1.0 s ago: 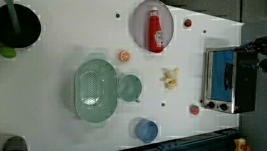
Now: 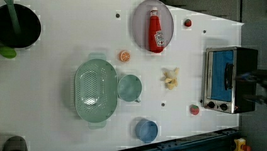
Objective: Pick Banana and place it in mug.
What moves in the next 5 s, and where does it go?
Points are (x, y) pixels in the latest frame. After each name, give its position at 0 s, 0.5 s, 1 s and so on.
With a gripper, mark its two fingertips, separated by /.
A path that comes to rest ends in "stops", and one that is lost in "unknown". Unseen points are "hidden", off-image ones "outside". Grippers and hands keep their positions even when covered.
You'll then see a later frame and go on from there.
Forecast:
peeled toy banana: (171, 78) (171, 78) (171, 78) (171, 79) (172, 75) (184, 74) (201, 74) (206, 78) (207, 84) (179, 86) (145, 87)
black robot gripper: (235, 78)/(243, 97) (193, 85)/(204, 97) (174, 80)/(186, 89) (165, 77)/(177, 86) (164, 77)/(174, 83) (177, 76)/(185, 82) (194, 76)/(202, 83) (197, 81)/(206, 88) (196, 87)/(206, 94) (169, 89)/(179, 95) (137, 89)/(147, 96)

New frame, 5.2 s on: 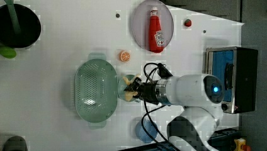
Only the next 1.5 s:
peeled toy banana: (132, 88) (131, 88) (127, 88) (126, 88)
black robot gripper: (124, 90)/(133, 96) (122, 89)/(133, 97) (124, 85)/(137, 98) (162, 71)/(176, 89)

